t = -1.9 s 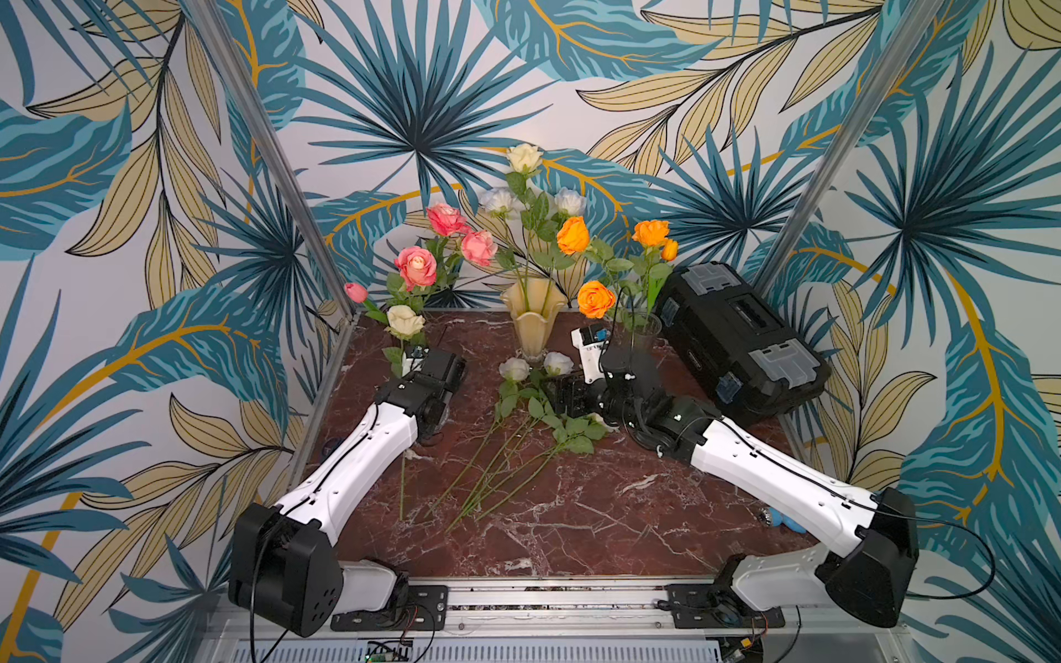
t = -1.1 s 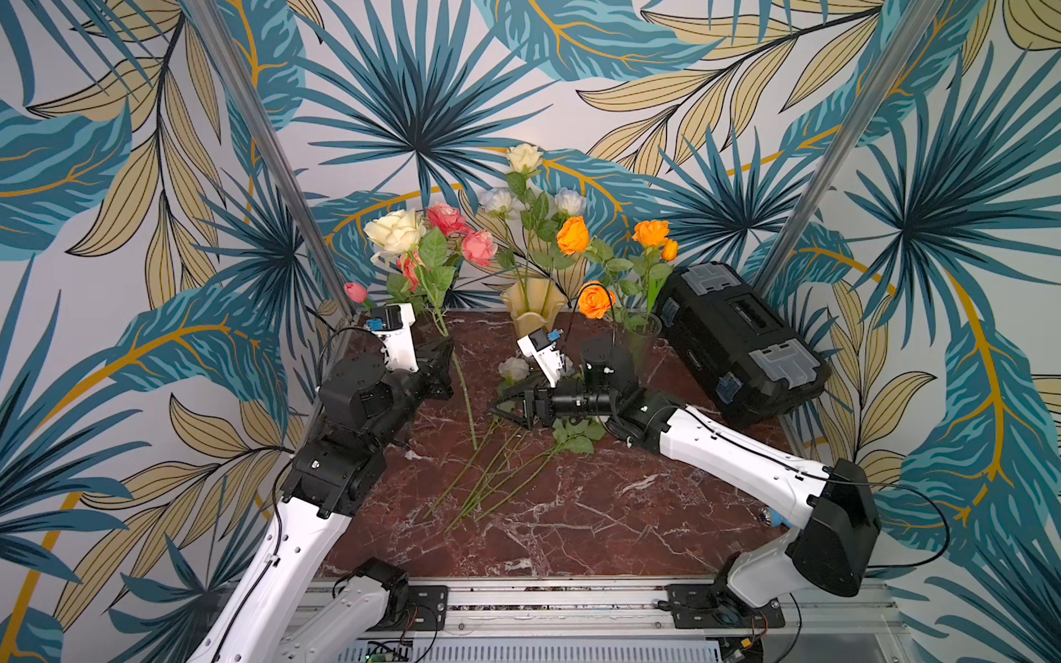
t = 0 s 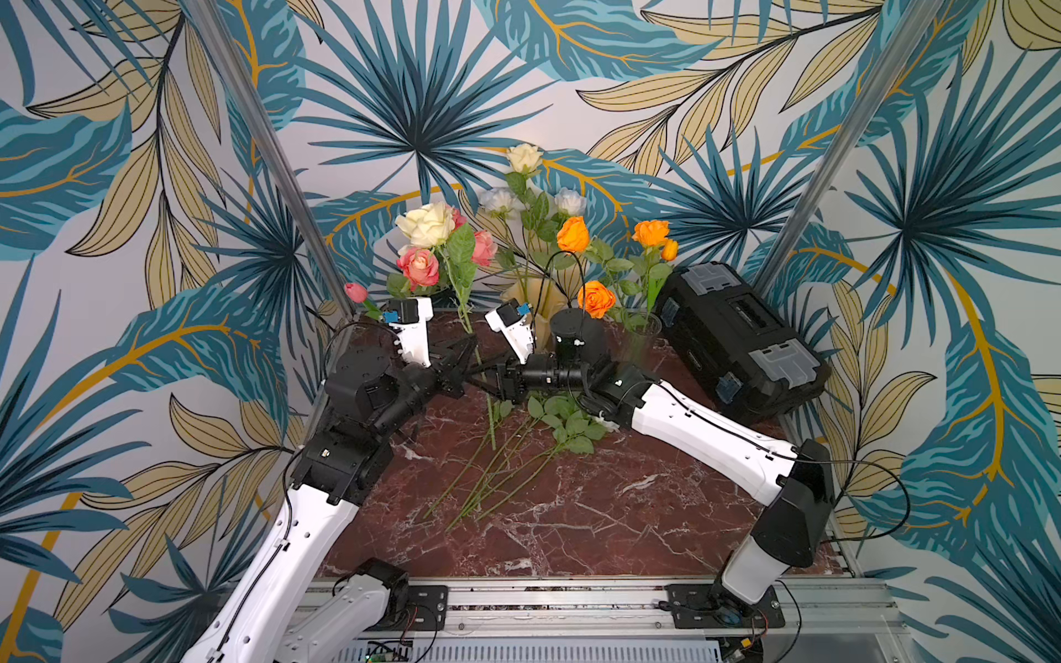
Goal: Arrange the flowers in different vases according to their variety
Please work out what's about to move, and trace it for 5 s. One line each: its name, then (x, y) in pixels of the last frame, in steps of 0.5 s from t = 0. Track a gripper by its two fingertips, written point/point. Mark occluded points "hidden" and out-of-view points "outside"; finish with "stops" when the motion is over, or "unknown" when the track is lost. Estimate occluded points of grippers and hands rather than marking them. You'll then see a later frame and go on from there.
cream rose: (461, 305) (459, 305) (510, 282) (524, 188) (526, 207) (521, 245) (517, 269) stops
robot's left gripper: (473, 336)/(475, 336) (473, 336)/(475, 336) (448, 332)/(490, 340) (448, 373)/(490, 377) (449, 393)/(490, 395) (449, 394)/(490, 395) (449, 396)/(491, 397) (457, 426)/(497, 431) (464, 432)/(497, 440) (465, 442)/(490, 450) (470, 448)/(483, 453)
robot's right gripper: (462, 376)/(469, 367) (464, 370)/(465, 369) (487, 341)/(488, 340) (511, 236)/(513, 236) (527, 239)/(529, 238) (521, 256)/(542, 249) (525, 256)/(554, 248) (535, 298)/(567, 286) (574, 374)/(601, 366) (588, 385)/(615, 379) (590, 383)/(617, 377)

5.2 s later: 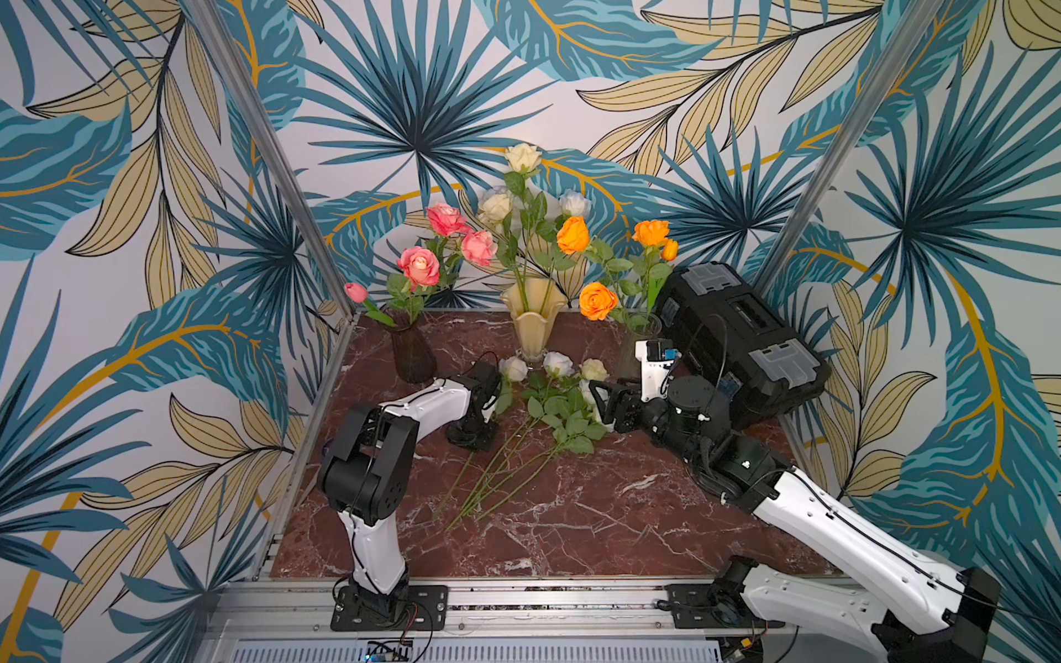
white rose: (484, 431) (473, 404) (487, 334) (499, 304) (503, 300) (507, 292) (531, 245) (529, 222) (526, 200) (525, 239) (524, 262)
robot's left gripper: (475, 448)/(478, 449) (469, 426)/(472, 427) (490, 373)/(492, 374) (513, 349)/(515, 350) (519, 350)/(521, 350) (519, 349)/(520, 350) (482, 335)/(518, 354) (474, 393)/(511, 404) stops
robot's right gripper: (590, 383)/(617, 377) (583, 385)/(610, 380) (546, 408)/(566, 398) (518, 395)/(534, 381) (503, 375)/(513, 365) (503, 371)/(505, 370) (520, 317)/(522, 316) (519, 243)/(521, 242) (527, 244)/(528, 243) (528, 278)/(531, 277) (520, 272)/(548, 264)

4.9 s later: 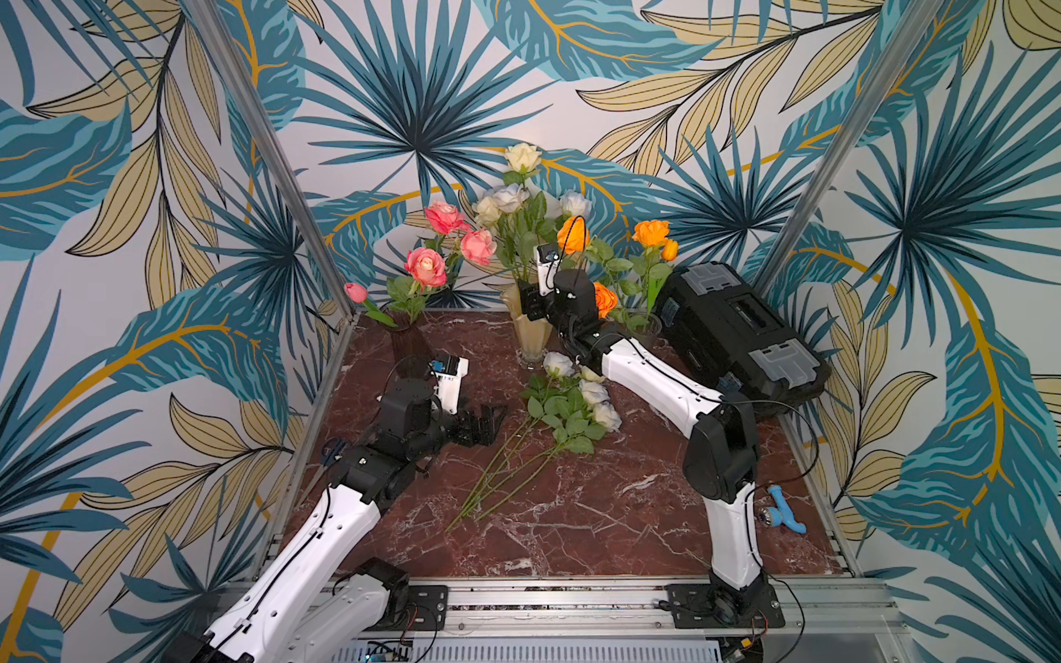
pale yellow rose: (529, 436) (529, 436) (529, 436) (529, 436) (529, 436) (529, 436) (528, 436) (526, 434) (505, 427) (510, 387) (514, 385)
bluish white rose: (519, 428) (519, 428) (519, 428) (519, 428) (519, 428) (519, 428) (519, 427) (517, 426) (510, 418) (514, 387) (515, 392)
robot's left gripper: (469, 398)/(507, 407) (473, 415)/(510, 424) (471, 440)/(507, 449) (471, 445)/(503, 456) (473, 440)/(503, 453) (475, 442)/(501, 456) (487, 444)/(502, 452) (500, 449)/(501, 449) (485, 437)/(487, 438) (486, 415)/(488, 416) (484, 421)/(486, 422)
robot's right gripper: (519, 275)/(547, 267) (516, 291)/(546, 279) (569, 353)/(599, 343) (594, 380)/(624, 374) (600, 378)/(630, 373) (606, 378)/(637, 373) (607, 378)/(638, 374) (612, 376)/(643, 373) (611, 381)/(642, 377) (594, 386)/(623, 382) (585, 390)/(612, 386)

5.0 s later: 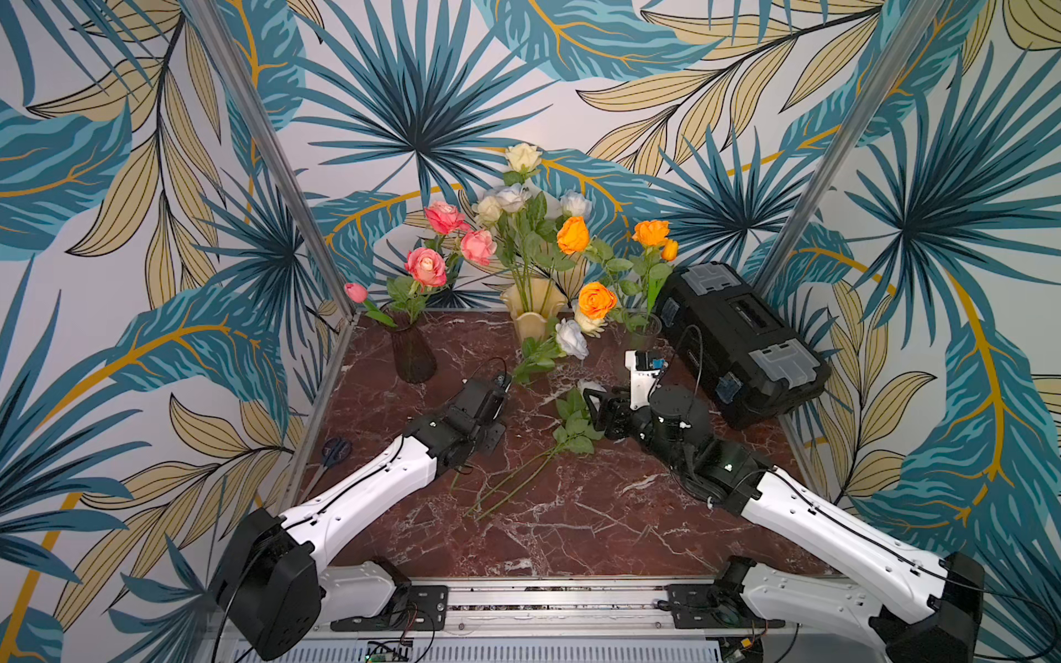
pale yellow rose: (514, 385) (518, 379) (528, 364) (540, 346) (549, 329) (552, 331) (562, 323) (564, 254) (555, 209) (567, 197) (553, 225)
bluish white rose: (516, 393) (523, 420) (534, 457) stops
robot's left gripper: (484, 419)/(486, 420) (483, 417)/(485, 418) (483, 415)/(485, 416) (495, 410)/(497, 411) (504, 395)/(506, 396) (506, 397)/(508, 398) (493, 387)/(516, 401) (458, 388)/(503, 401) (464, 405)/(506, 416) (463, 408)/(505, 418) (462, 414)/(503, 424)
robot's right gripper: (584, 390)/(611, 386) (575, 393)/(601, 387) (541, 400)/(564, 391) (513, 392)/(530, 381) (498, 394)/(512, 381) (499, 373)/(507, 367) (507, 362)/(508, 361) (520, 282)/(522, 281) (539, 229)/(541, 228) (553, 202)/(555, 201) (539, 237)/(541, 237)

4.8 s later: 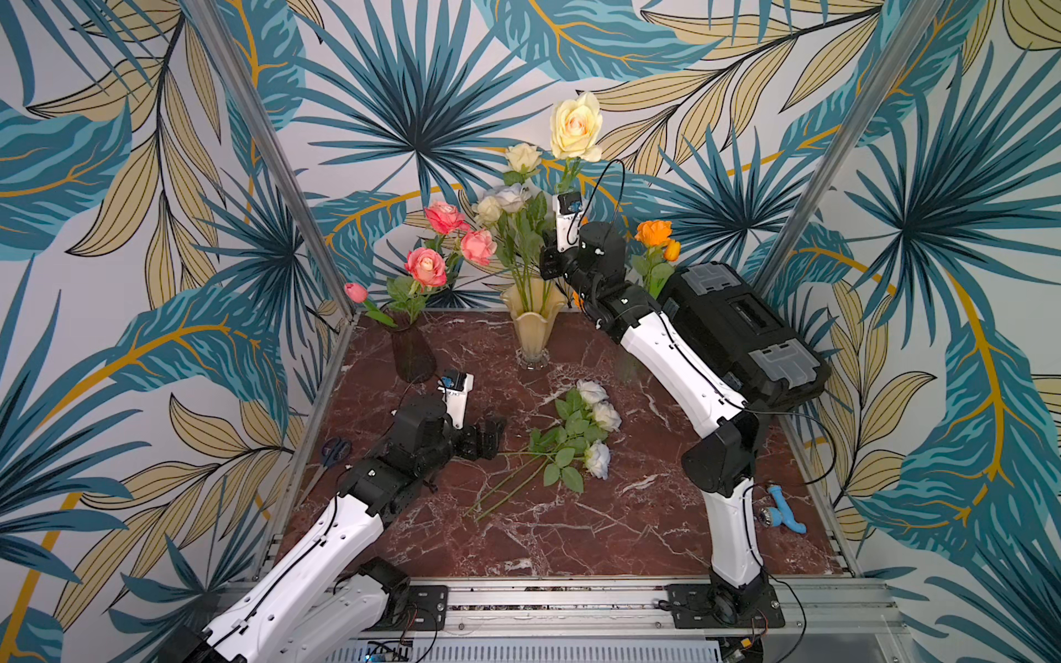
pale yellow rose: (559, 209) (544, 249) (534, 277) (488, 307) stops
bluish white rose: (534, 457) (534, 457) (534, 457) (534, 457) (534, 457) (534, 457) (528, 453) (522, 449) (517, 448) stops
robot's left gripper: (463, 410)/(505, 420) (459, 428)/(500, 440) (459, 436)/(499, 453) (464, 438)/(496, 467) (461, 446)/(482, 485) (456, 445)/(473, 475) (463, 449)/(474, 467) (469, 455)/(471, 457) (464, 445)/(476, 463) (465, 454)/(475, 470) (474, 459)/(475, 461)
robot's right gripper: (545, 226)/(546, 225) (525, 260)/(544, 255) (527, 265)/(555, 258) (557, 315)/(584, 307) (589, 348)/(616, 339) (596, 356)/(623, 347) (608, 357)/(635, 350) (615, 358)/(643, 352) (615, 359)/(643, 353) (617, 364)/(645, 359) (627, 363)/(655, 358)

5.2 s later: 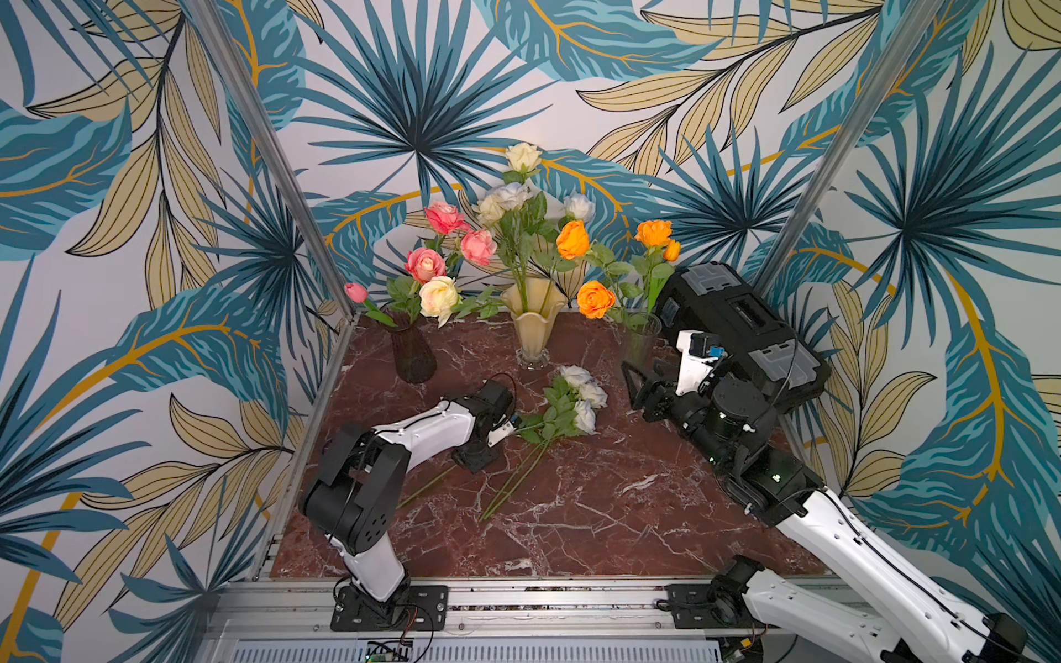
bluish white rose: (511, 444) (519, 399) (544, 338) (555, 273) (556, 270) (559, 265) (566, 229) (551, 175) (530, 193) (531, 241) (532, 257)
robot's left gripper: (472, 455)/(473, 457) (467, 417)/(468, 419) (509, 384)/(511, 386) (544, 346)/(546, 347) (554, 347)/(556, 348) (555, 346)/(556, 348) (514, 335)/(546, 361) (493, 406)/(524, 421) (488, 415)/(520, 428) (488, 416)/(520, 429) (493, 426)/(524, 439)
robot's right gripper: (624, 363)/(653, 359) (610, 368)/(637, 364) (589, 404)/(607, 393) (552, 405)/(570, 391) (536, 377)/(552, 364) (537, 368)/(539, 367) (546, 322)/(548, 321) (528, 241)/(530, 240) (532, 238)/(533, 238) (524, 268)/(545, 262) (538, 275)/(563, 268)

